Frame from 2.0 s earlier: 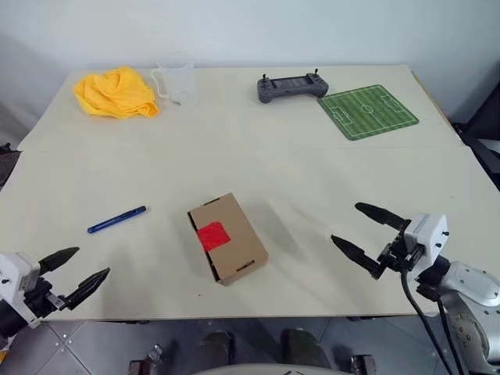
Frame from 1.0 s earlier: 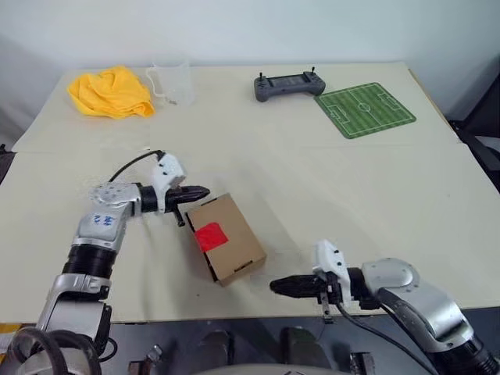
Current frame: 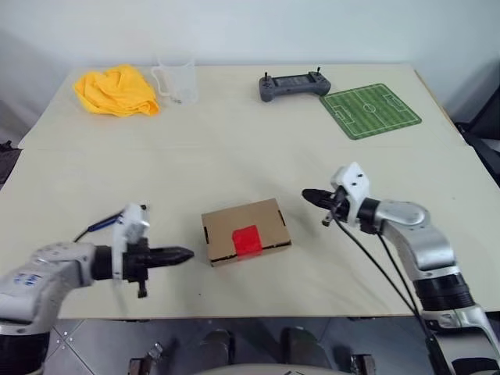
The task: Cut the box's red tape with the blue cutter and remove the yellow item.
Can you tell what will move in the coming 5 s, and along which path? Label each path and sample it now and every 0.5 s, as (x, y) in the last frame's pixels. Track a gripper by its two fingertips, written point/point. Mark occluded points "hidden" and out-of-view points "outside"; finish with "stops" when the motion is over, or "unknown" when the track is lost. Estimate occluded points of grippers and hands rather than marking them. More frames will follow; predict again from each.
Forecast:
cardboard box with red tape: (246, 232) (243, 232) (243, 227) (257, 220) (258, 219) (260, 219) (260, 219) (255, 221) (253, 221) (257, 221) (258, 221)
blue cutter: (116, 219) hidden (116, 219) (112, 220) (112, 220) (116, 218) (116, 218) (110, 222) (111, 221) (119, 227) (124, 229)
left gripper: (192, 252)/(194, 255) (218, 206)/(220, 209) (214, 226)/(215, 228) (221, 238)/(223, 240) (200, 233)/(202, 235) (66, 246)/(90, 259) (87, 219)/(105, 241) (102, 216)/(114, 233) (104, 225)/(108, 229) (112, 229)/(114, 234) (121, 230)/(124, 245)
right gripper: (302, 191)/(302, 195) (273, 260)/(274, 263) (272, 231)/(272, 233) (281, 196)/(281, 201) (294, 185)/(292, 193) (308, 190)/(302, 231) (302, 199)/(298, 253) (307, 205)/(301, 261) (315, 205)/(306, 260) (314, 207)/(305, 262) (310, 209)/(303, 264)

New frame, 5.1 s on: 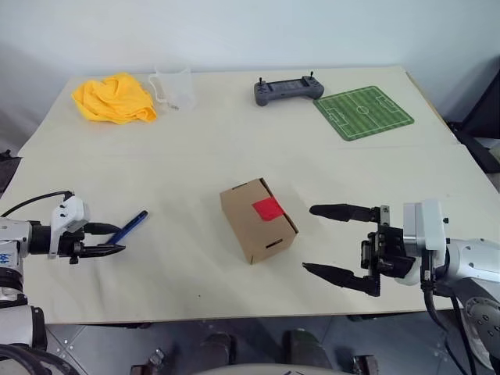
blue cutter: (125, 230) (123, 232) (121, 235) (122, 236) (123, 237) (125, 238) (124, 240) (133, 248) (180, 281) (254, 296) (266, 291)
left gripper: (122, 230)/(126, 247) (119, 232)/(123, 245) (113, 242)/(116, 248) (111, 242)/(116, 249) (109, 238)/(117, 249) (107, 234)/(118, 249) (110, 240)/(119, 251) (124, 253)/(127, 258) (171, 279)/(171, 287) (244, 291)/(244, 301) (257, 288)/(258, 297)
right gripper: (309, 209)/(302, 264) (307, 209)/(299, 263) (304, 208)/(295, 262) (303, 207)/(294, 261) (302, 207)/(294, 259) (302, 206)/(293, 258) (301, 206)/(292, 257) (301, 205)/(293, 257) (311, 218)/(304, 271) (313, 271)/(308, 315) (308, 290)/(306, 300)

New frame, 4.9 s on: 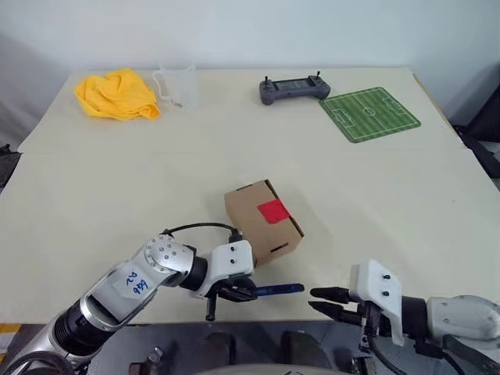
blue cutter: (265, 291) (271, 291) (272, 290) (274, 289) (274, 289) (273, 289) (273, 288) (285, 280) (300, 267) (306, 257) (309, 255)
left gripper: (256, 288)/(257, 297) (258, 288)/(259, 296) (259, 287)/(260, 295) (260, 287)/(261, 294) (260, 287)/(261, 294) (260, 287)/(261, 294) (260, 287)/(261, 293) (270, 275)/(269, 282) (285, 258)/(282, 266) (298, 251)/(296, 259) (302, 249)/(300, 257)
right gripper: (310, 291)/(308, 302) (299, 284)/(298, 289) (291, 283)/(292, 289) (284, 280)/(287, 288) (284, 283)/(285, 289) (280, 287)/(280, 291) (260, 285)/(260, 289) (308, 264)/(303, 279) (332, 254)/(324, 277) (322, 252)/(313, 270) (312, 249)/(301, 263)

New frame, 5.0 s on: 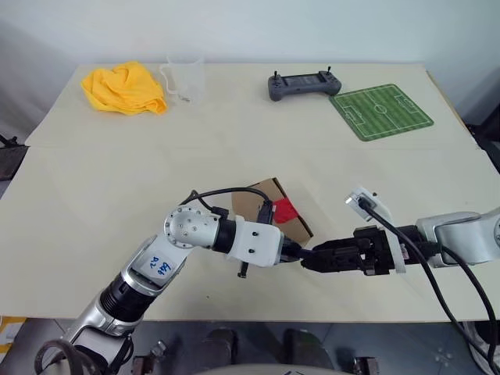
blue cutter: (309, 255) (311, 252) (311, 251) (309, 246) (317, 250) (334, 254) (342, 221) (330, 207) (315, 198) (312, 194) (312, 198)
left gripper: (302, 249)/(300, 257) (302, 247)/(300, 255) (302, 245)/(299, 253) (298, 240)/(296, 249) (307, 225)/(306, 254) (243, 207)/(244, 234) (261, 199)/(260, 207) (266, 193)/(265, 196) (266, 195)/(265, 198) (266, 198)/(266, 201) (267, 199)/(266, 202)
right gripper: (312, 249)/(301, 263) (312, 249)/(304, 260) (311, 249)/(303, 259) (304, 245)/(299, 252) (322, 250)/(316, 258) (342, 256)/(336, 264) (349, 225)/(344, 233) (334, 210)/(329, 217) (315, 200)/(311, 206) (310, 195)/(307, 201) (309, 200)/(306, 205)

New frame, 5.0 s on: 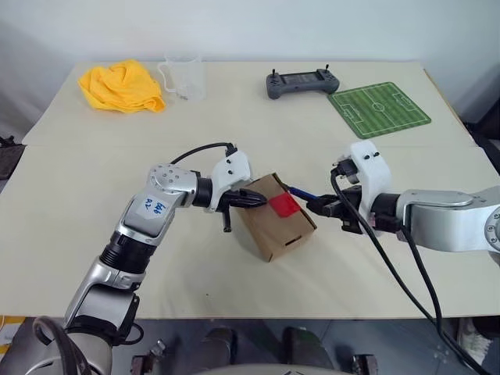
cardboard box with red tape: (274, 217) (277, 218) (278, 219) (276, 221) (276, 222) (276, 221) (274, 220) (277, 225) (279, 231) stops
blue cutter: (312, 198) (318, 205) (322, 213) (353, 231) (391, 220) (398, 209) (384, 227) hidden (386, 227) (386, 227) hidden
left gripper: (267, 199)/(266, 202) (270, 202)/(270, 205) (276, 205)/(275, 208) (275, 206)/(274, 209) (268, 205)/(267, 209) (234, 209)/(234, 212) (222, 225)/(222, 227) (242, 221)/(242, 223) (239, 227)/(239, 230) (234, 228)/(234, 231) (260, 227)/(259, 230)
right gripper: (309, 200)/(306, 205) (316, 207)/(312, 213) (323, 215)/(319, 221) (361, 233)/(357, 240) (406, 223)/(401, 230) (398, 212)/(395, 216) (392, 201)/(383, 216) (313, 220)/(313, 223) (313, 232)/(311, 237) (320, 226)/(317, 233) (311, 227)/(308, 232)

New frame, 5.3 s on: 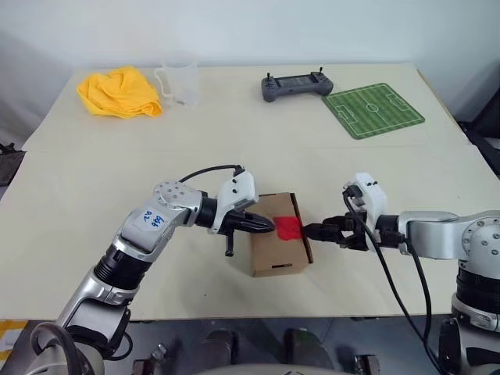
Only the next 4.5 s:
cardboard box with red tape: (279, 234) (279, 234) (284, 234) (285, 234) (283, 234) (282, 234) (289, 235) (298, 226) (308, 217) (315, 213)
blue cutter: hidden hidden (385, 227) (384, 227) (380, 226) (379, 226) (383, 226) (387, 229) (391, 231) (395, 233)
left gripper: (275, 226)/(274, 229) (276, 226)/(275, 229) (276, 228)/(275, 231) (276, 228)/(275, 231) (275, 228)/(274, 231) (275, 228)/(274, 231) (278, 229)/(277, 232) (280, 223)/(279, 227) (285, 218)/(284, 221) (292, 216)/(291, 220)
right gripper: (305, 227)/(303, 231) (302, 228)/(301, 232) (323, 224)/(322, 227) (319, 220)/(318, 222) (307, 226)/(306, 228) (300, 232)/(299, 235) (305, 235)/(305, 238) (313, 225)/(312, 228) (323, 213)/(322, 216) (330, 211)/(330, 214)

